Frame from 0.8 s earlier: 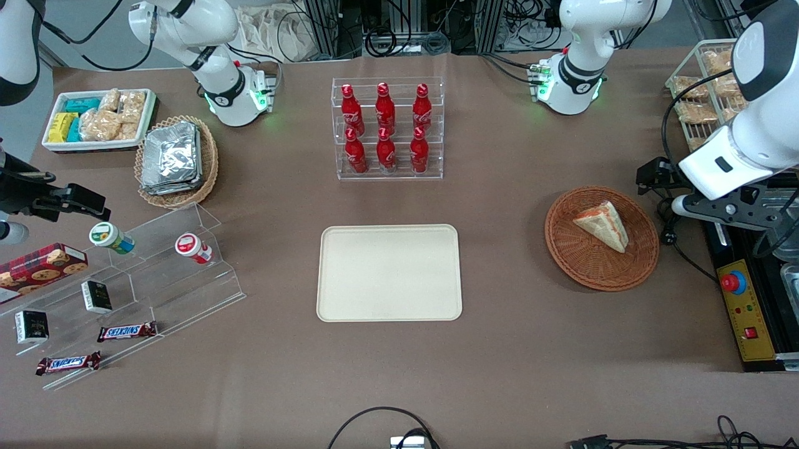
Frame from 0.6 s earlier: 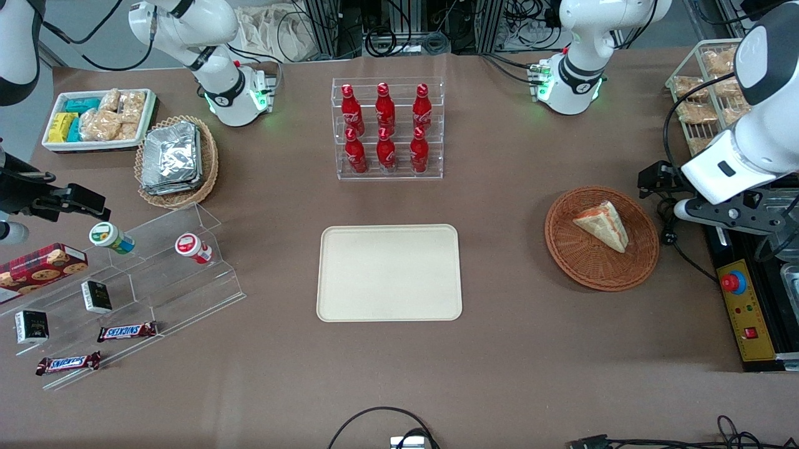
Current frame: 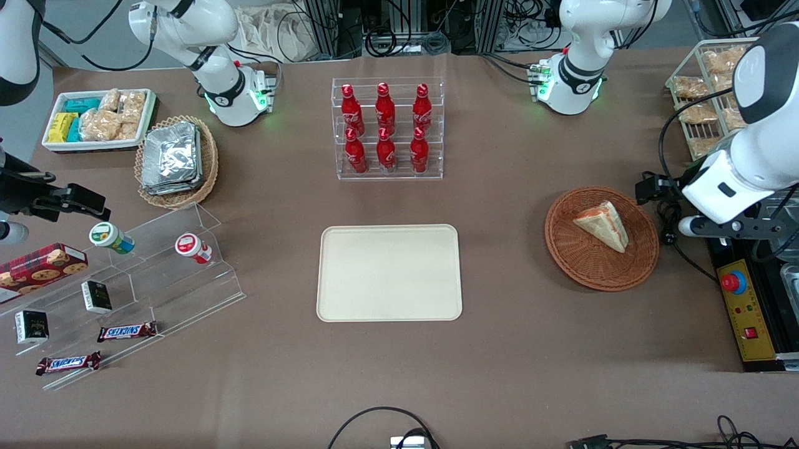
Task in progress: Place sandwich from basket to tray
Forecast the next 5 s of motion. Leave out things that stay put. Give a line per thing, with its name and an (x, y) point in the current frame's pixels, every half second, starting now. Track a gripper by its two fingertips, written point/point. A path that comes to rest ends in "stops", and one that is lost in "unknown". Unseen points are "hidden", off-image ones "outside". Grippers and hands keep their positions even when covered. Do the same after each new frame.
gripper: (640, 201)/(689, 201) (631, 216)/(669, 198) (606, 228)/(633, 205) (594, 226)/(617, 204) (594, 230)/(615, 208) (594, 229)/(605, 216) (599, 227)/(606, 220) (601, 221)/(609, 217) (515, 227)/(525, 227) (441, 229)/(449, 229) (441, 242)/(448, 242)

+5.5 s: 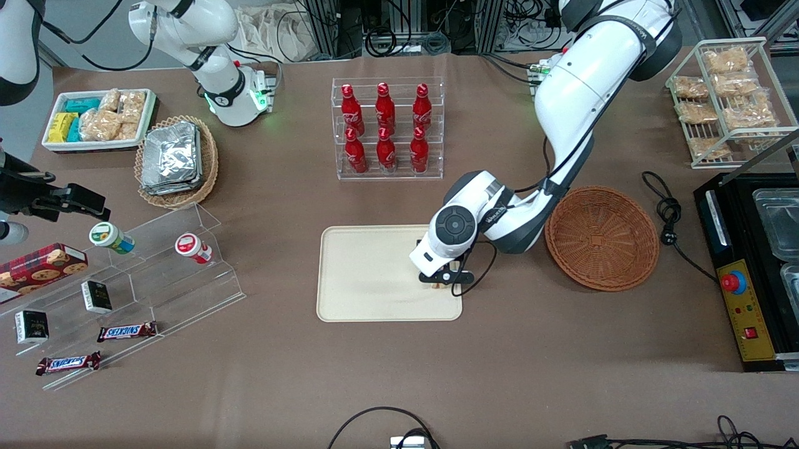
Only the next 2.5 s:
gripper: (438, 251)/(445, 251) (428, 257)/(457, 257) (451, 253)/(488, 250) (501, 243)/(543, 237) (557, 215)/(601, 215) (621, 207)/(667, 210)

